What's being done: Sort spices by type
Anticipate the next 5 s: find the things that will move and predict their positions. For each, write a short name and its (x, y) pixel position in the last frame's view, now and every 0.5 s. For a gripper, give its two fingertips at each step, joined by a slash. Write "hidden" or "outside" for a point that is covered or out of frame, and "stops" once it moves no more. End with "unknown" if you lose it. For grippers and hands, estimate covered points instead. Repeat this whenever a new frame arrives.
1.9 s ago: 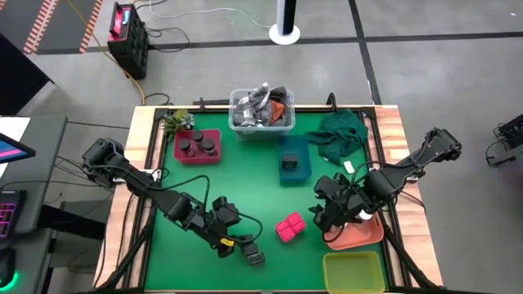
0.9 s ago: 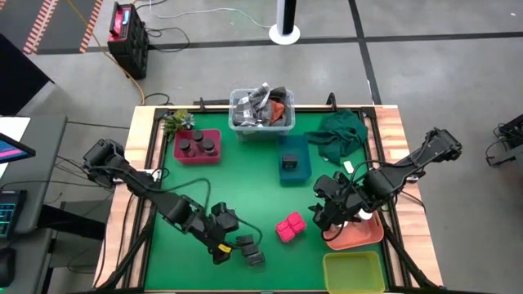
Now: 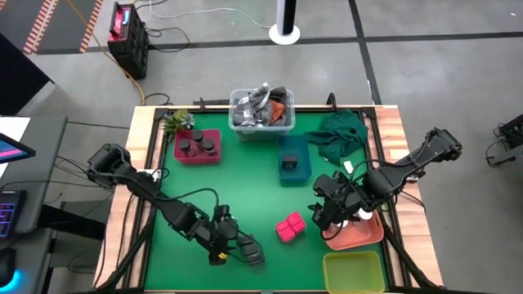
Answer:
small black spice box: (246, 243) (246, 243) (247, 240) (247, 232) (261, 200) (284, 167) (293, 145) (293, 144) (291, 149) stops
robot's left gripper: (237, 231)/(236, 249) (241, 232)/(240, 249) (242, 225)/(242, 242) (248, 228)/(246, 237) (258, 196)/(258, 204) (278, 157)/(277, 164) (291, 133)/(292, 139) (294, 140)/(294, 146) (292, 143)/(292, 151) (289, 139)/(290, 148) (276, 156)/(277, 167)
robot's right gripper: (308, 208)/(315, 196) (308, 208)/(315, 196) (308, 208)/(315, 195) (306, 207)/(313, 195) (310, 200)/(319, 189) (303, 180)/(314, 173) (302, 174)/(313, 168) (315, 166)/(326, 159) (322, 158)/(333, 151) stops

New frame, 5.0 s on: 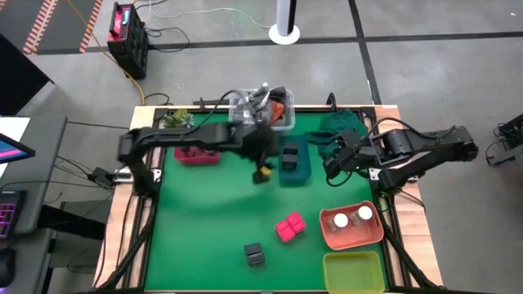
small black spice box: (253, 251) (253, 251) (253, 251) (253, 251) (253, 251) (253, 251) (253, 250) (253, 250) (254, 245) (261, 220) (276, 183)
robot's left gripper: (276, 156)/(277, 167) (241, 207)/(239, 218) (245, 240)/(247, 257) (247, 233)/(250, 251) (248, 233)/(251, 251) (246, 224)/(250, 241) (249, 223)/(252, 241) (251, 232)/(255, 249) (252, 233)/(255, 246) (263, 218)/(264, 224) (281, 176)/(281, 184)
robot's right gripper: (322, 158)/(333, 151) (317, 178)/(326, 169) (318, 195)/(326, 183) (319, 205)/(327, 193) (318, 205)/(327, 193) (318, 205)/(326, 193) (318, 205)/(326, 193) (318, 204)/(326, 192) (317, 204)/(326, 192) (315, 201)/(323, 190) (311, 190)/(322, 182)

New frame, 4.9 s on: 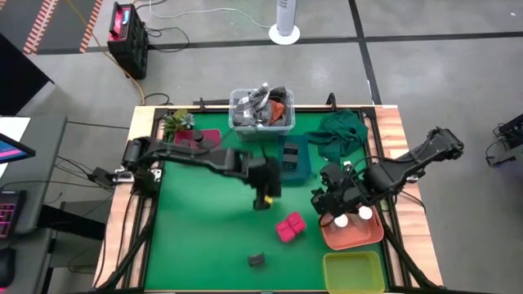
small black spice box: (272, 189) (289, 159) (289, 163) (289, 165) hidden hidden (288, 167) stops
small black spice box: (256, 259) (256, 259) (256, 259) (256, 259) (256, 259) (256, 259) (256, 259) hidden hidden hidden (263, 231)
robot's left gripper: (275, 187)/(274, 194) (288, 155)/(288, 162) (291, 163)/(290, 170) (291, 160)/(291, 167) (290, 160)/(290, 172) (291, 149)/(294, 163) (285, 177)/(286, 193) (263, 243)/(265, 260) (256, 245)/(259, 261) (255, 248)/(257, 264) (260, 242)/(261, 248)
robot's right gripper: (312, 193)/(322, 183) (310, 183)/(321, 176) (308, 180)/(320, 174) (307, 179)/(319, 173) (308, 179)/(319, 173) (320, 190)/(330, 181) (339, 202)/(348, 191) (337, 203)/(345, 192) (334, 211)/(342, 199) stops

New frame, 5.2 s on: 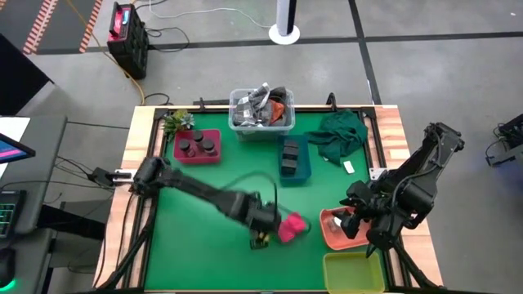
small black spice box: (263, 231) (284, 180) (291, 169) stops
robot's left gripper: (263, 223)/(264, 229) (281, 180)/(281, 186) (292, 165)/(292, 172) (292, 165)/(292, 171) (291, 163)/(291, 170) (290, 162)/(289, 173) (295, 156)/(295, 170) (281, 217)/(282, 233) (284, 228)/(290, 247) (281, 218)/(288, 238) (282, 225)/(288, 246)
robot's right gripper: (332, 213)/(340, 202) (330, 208)/(338, 198) (326, 197)/(336, 188) (323, 190)/(334, 183) (322, 190)/(333, 183) (322, 190)/(333, 183) (329, 200)/(339, 191) (337, 209)/(345, 199) (334, 214)/(342, 203) stops

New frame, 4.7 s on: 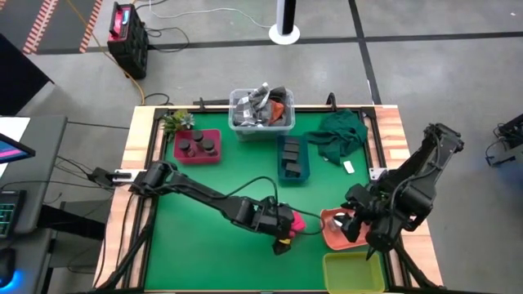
small pink spice box: (285, 231) (284, 231) (281, 228) (275, 219) (274, 213) (275, 209) stops
robot's left gripper: (285, 218)/(292, 238) (281, 223)/(288, 245) (274, 214)/(281, 237) (267, 198)/(271, 221) (273, 192)/(275, 216) (264, 197)/(283, 211) (267, 204)/(286, 214) (265, 197)/(285, 204) (263, 204)/(279, 207) (262, 210)/(277, 214) (261, 208)/(270, 213)
robot's right gripper: (334, 217)/(341, 206) (333, 216)/(341, 204) (333, 216)/(341, 205) (332, 217)/(340, 206) (332, 217)/(340, 206) (331, 215)/(338, 204) (334, 208)/(342, 196) (344, 196)/(351, 184) (352, 190)/(356, 176) stops

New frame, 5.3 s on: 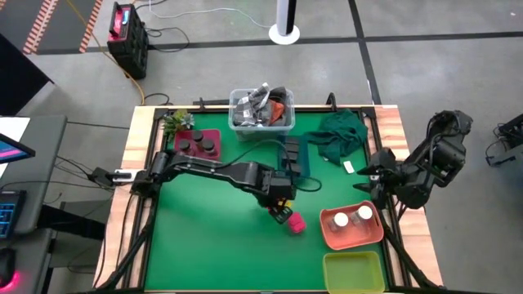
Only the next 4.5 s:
small pink spice box: (274, 208) (288, 211) (302, 214) (290, 209) (270, 207) (279, 187) (275, 197) (271, 197) stops
robot's left gripper: (269, 203)/(277, 211) (303, 206)/(307, 216) (303, 216)/(305, 228) (285, 209)/(288, 221) (264, 204)/(266, 216) (273, 185)/(274, 196) (271, 194)/(271, 205) (265, 195)/(265, 206) (268, 180)/(270, 196) (260, 142)/(268, 157)
robot's right gripper: (353, 187)/(357, 173) (348, 173)/(356, 162) (341, 194)/(345, 183) (320, 222)/(321, 206) (301, 219)/(303, 202) (329, 234)/(329, 218) (334, 224)/(336, 209) (327, 218)/(329, 204) (323, 216)/(325, 202) (309, 219)/(309, 203)

